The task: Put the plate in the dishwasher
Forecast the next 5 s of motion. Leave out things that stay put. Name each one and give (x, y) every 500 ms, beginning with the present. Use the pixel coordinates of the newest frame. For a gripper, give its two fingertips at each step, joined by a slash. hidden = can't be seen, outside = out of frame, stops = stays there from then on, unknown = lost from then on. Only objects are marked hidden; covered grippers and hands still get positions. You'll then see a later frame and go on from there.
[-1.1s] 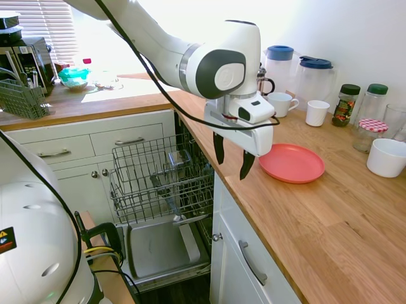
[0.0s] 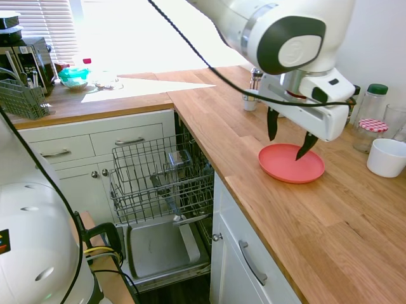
red plate: (292, 163) (292, 163) (292, 163) (291, 163) (290, 163) (285, 160) (282, 151) (237, 113) (186, 106) (162, 123) (144, 139)
gripper: (295, 159)/(271, 141) (323, 170)/(299, 151) (322, 182)/(300, 162) (320, 184)/(300, 163) (316, 183)/(303, 169) (309, 179)/(306, 175) (308, 163)/(308, 163) (273, 108)/(273, 108) (199, 83)/(199, 83) (156, 98)/(156, 98) (150, 118)/(150, 118)

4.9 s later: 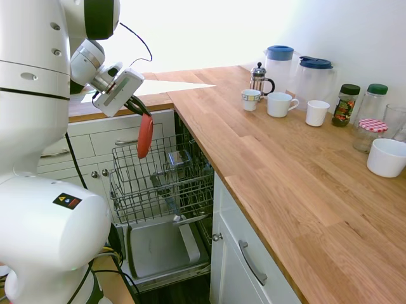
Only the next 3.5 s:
red plate: (145, 136) (142, 149) (140, 163) (139, 169) stops
gripper: (149, 115)/(149, 115) (144, 133)/(144, 133) (137, 146)/(137, 146) (140, 152)/(140, 152) (140, 154)/(140, 154) (145, 147)/(140, 153) (143, 135)/(129, 143) (156, 98)/(138, 104)

